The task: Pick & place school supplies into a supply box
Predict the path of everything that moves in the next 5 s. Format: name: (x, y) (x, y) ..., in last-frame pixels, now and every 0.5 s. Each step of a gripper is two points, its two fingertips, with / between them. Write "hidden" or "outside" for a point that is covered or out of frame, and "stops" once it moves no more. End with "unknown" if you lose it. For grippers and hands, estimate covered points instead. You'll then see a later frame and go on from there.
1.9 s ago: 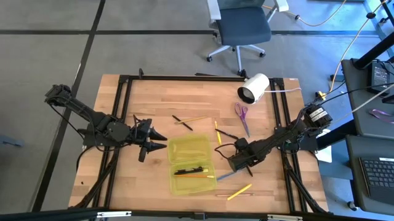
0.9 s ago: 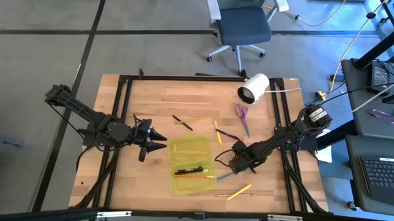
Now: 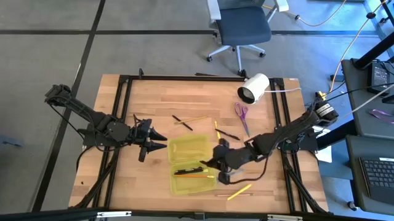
black pen: (213, 165) (202, 172) (198, 174) stops
robot's left gripper: (167, 140)/(167, 146) (167, 140)/(167, 146) (167, 141)/(167, 146) (167, 141)/(167, 146) (167, 141)/(167, 146) (167, 140)/(167, 145) (176, 132)/(177, 137) (188, 122)/(189, 127) (189, 110)/(193, 116) (189, 107)/(193, 117) (186, 102)/(192, 110)
robot's right gripper: (207, 166)/(207, 164) (194, 176)/(193, 174) (193, 178)/(193, 176) (194, 179)/(194, 176) (194, 180)/(194, 175) (193, 179)/(192, 172) (216, 168)/(217, 161) (232, 160)/(233, 154) (246, 152)/(245, 147) (246, 147)/(245, 142) (243, 141)/(244, 136)

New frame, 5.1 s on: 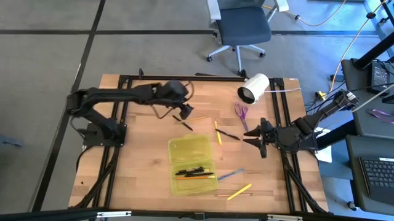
yellow wooden pencil: (191, 120) (191, 120) (191, 120) (191, 120) (191, 121) (190, 116) (192, 134) (193, 163) (194, 173) (195, 176) (195, 177)
robot's left gripper: (187, 101)/(193, 109) (188, 110)/(193, 119) (187, 115)/(191, 123) (188, 116)/(191, 122) (188, 119)/(189, 122) (186, 117)/(186, 117) (195, 129)/(195, 129) (197, 165)/(197, 165) (193, 177)/(193, 177) stops

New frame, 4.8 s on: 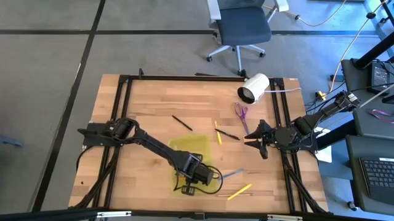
robot's left gripper: (196, 178)/(196, 178) (194, 180)/(194, 180) (195, 179)/(195, 180) (194, 180)/(194, 182) (195, 175)/(195, 182) (196, 148)/(197, 156) (182, 133)/(184, 140) (180, 129)/(182, 137) (180, 129)/(182, 137) (180, 129)/(181, 137) (180, 137)/(180, 144)
robot's right gripper: (244, 143)/(245, 138) (244, 143)/(245, 138) (244, 143)/(245, 138) (244, 143)/(245, 138) (244, 143)/(245, 138) (243, 142)/(244, 134) (237, 138)/(239, 131) (230, 136)/(232, 129) (229, 137)/(230, 131) (228, 136)/(229, 133) (228, 135)/(229, 134)

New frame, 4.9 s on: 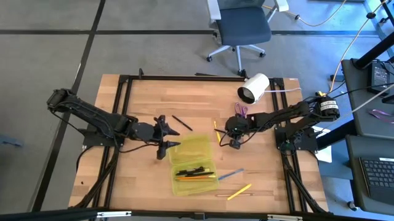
dark brown pen: (228, 134) (219, 133) (207, 147) (201, 169) (200, 174) stops
robot's left gripper: (180, 135)/(181, 143) (180, 138)/(180, 146) (180, 138)/(180, 146) (178, 149)/(176, 156) (178, 149)/(176, 156) (178, 148)/(176, 156) (178, 148)/(176, 156) (179, 147)/(177, 154) (180, 140)/(180, 147) stops
robot's right gripper: (229, 135)/(229, 134) (222, 131)/(222, 129) (208, 148)/(208, 147) (200, 176)/(199, 174) (200, 178)/(200, 176) (201, 180)/(201, 177) (211, 183)/(210, 177) (240, 203)/(238, 197) (249, 195)/(248, 189) (248, 191)/(246, 186) (248, 190)/(246, 184)

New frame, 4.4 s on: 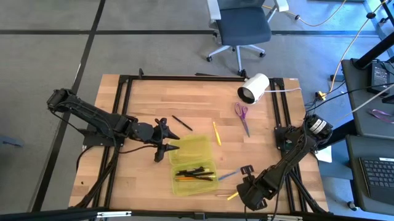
yellow pen: (239, 192) (239, 192) (239, 192) (239, 192) (239, 190) (239, 189) (237, 185) (221, 177) (202, 174) (200, 177) (199, 180)
robot's right gripper: (248, 192)/(246, 186) (248, 190)/(246, 184) (248, 188)/(247, 182) (247, 187)/(245, 182) (247, 186)/(245, 181) (246, 184)/(246, 182) (246, 181)/(246, 179) (235, 179)/(235, 177) (204, 181)/(204, 178) (207, 185)/(207, 183) (207, 185)/(208, 181)

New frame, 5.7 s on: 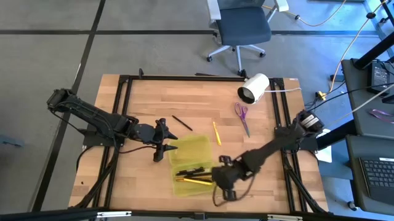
robot's right gripper: (219, 185)/(218, 180) (246, 204)/(245, 199) (250, 203)/(250, 197) (254, 204)/(254, 198) (249, 199)/(248, 194) (248, 199)/(247, 194) (247, 200)/(245, 195) (242, 197)/(241, 191) (237, 191)/(237, 190) (234, 190)/(233, 189) (235, 192)/(235, 192)

